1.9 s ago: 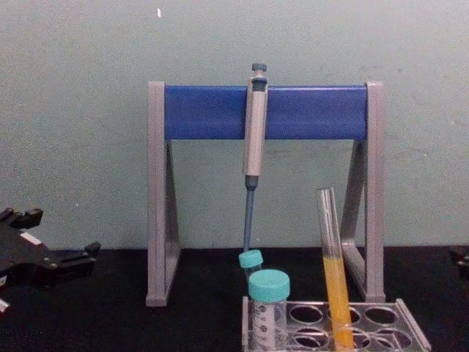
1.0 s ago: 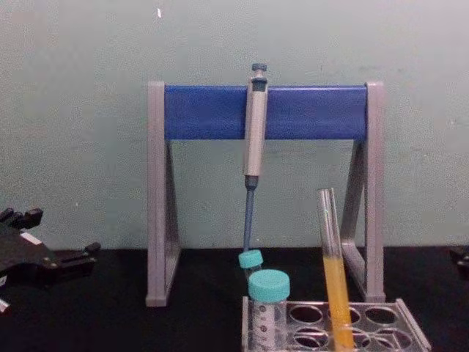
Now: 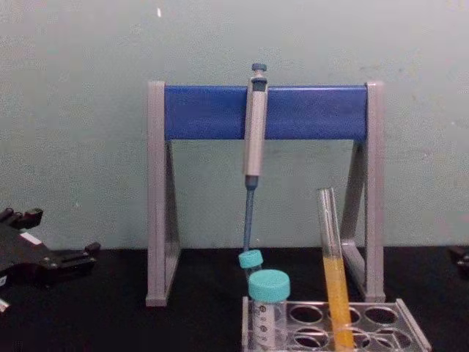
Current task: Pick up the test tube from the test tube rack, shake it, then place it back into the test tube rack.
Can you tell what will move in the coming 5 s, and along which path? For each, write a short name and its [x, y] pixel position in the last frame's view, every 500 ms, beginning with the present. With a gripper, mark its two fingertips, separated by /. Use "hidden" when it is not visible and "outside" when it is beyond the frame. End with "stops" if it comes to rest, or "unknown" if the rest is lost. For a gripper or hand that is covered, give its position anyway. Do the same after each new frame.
robot's right gripper: [456, 252]/outside [456, 252]/outside [456, 252]/outside [435, 254]/outside [398, 272]/[444, 243] [348, 286]/[390, 255] [312, 278]/[355, 251] [298, 276]/[342, 249] [297, 279]/[340, 252] [300, 276]/[337, 253] [311, 269]/[328, 259]

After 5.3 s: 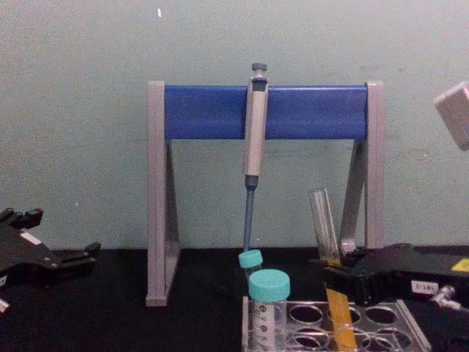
glass test tube with orange liquid: [334, 280] [335, 278] [344, 260] [352, 212] [355, 173] [366, 163] [392, 184] [367, 194] [358, 177] [375, 179] [389, 198]
robot's right gripper: [316, 267]/[326, 260] [316, 267]/[326, 260] [325, 244]/[336, 238] [335, 203]/[346, 198] [338, 156]/[349, 151] [343, 149]/[355, 145] [384, 169]/[395, 164] [344, 190]/[354, 185] [339, 156]/[351, 152] [356, 156]/[367, 152] [381, 174]/[393, 169]

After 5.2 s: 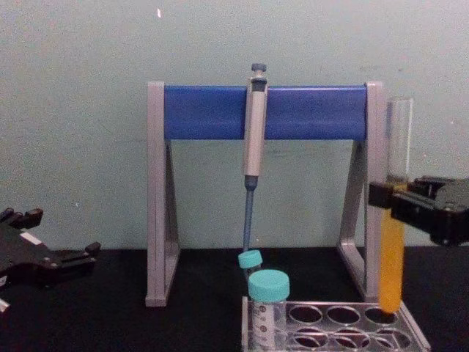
glass test tube with orange liquid: [395, 205] [365, 188] [354, 176] [365, 176] [371, 185] [345, 198] [341, 187] [350, 178] [357, 181] [360, 184] [364, 188]
robot's right gripper: [376, 190]/[387, 184] [322, 184]/[332, 179] [339, 162]/[351, 158] [347, 162]/[359, 158] [374, 178]/[386, 172] [342, 203]/[352, 196] [315, 169]/[326, 165] [340, 165]/[351, 161] [340, 165]/[352, 161] [340, 163]/[352, 160] [343, 168]/[355, 164]

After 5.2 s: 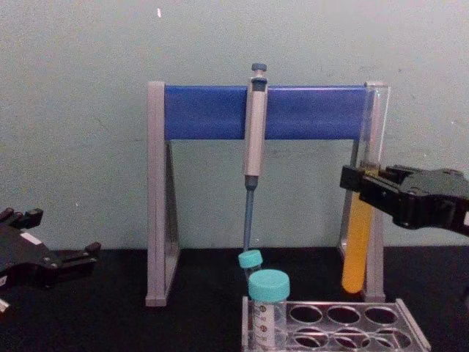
glass test tube with orange liquid: [365, 189] [363, 208] [358, 216] [357, 228] [355, 251] [353, 265] [350, 276] [350, 279] [342, 280] [337, 280] [337, 280]
robot's right gripper: [347, 174]/[358, 170] [345, 192]/[356, 188] [341, 201]/[352, 197] [340, 214]/[350, 209] [338, 236]/[349, 231] [336, 251]/[346, 245] [334, 266]/[344, 260] [332, 268]/[343, 262] [326, 271]/[346, 259] [315, 276]/[356, 254] [331, 272]/[376, 246]

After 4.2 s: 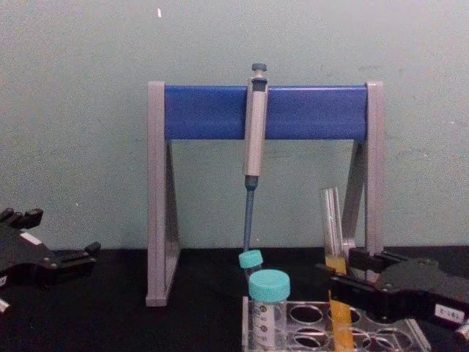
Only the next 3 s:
robot's right gripper: [320, 273]/[350, 257] [314, 277]/[359, 253] [367, 265]/[413, 238] [442, 277]/outside [431, 321]/outside [425, 325]/outside [425, 325]/outside

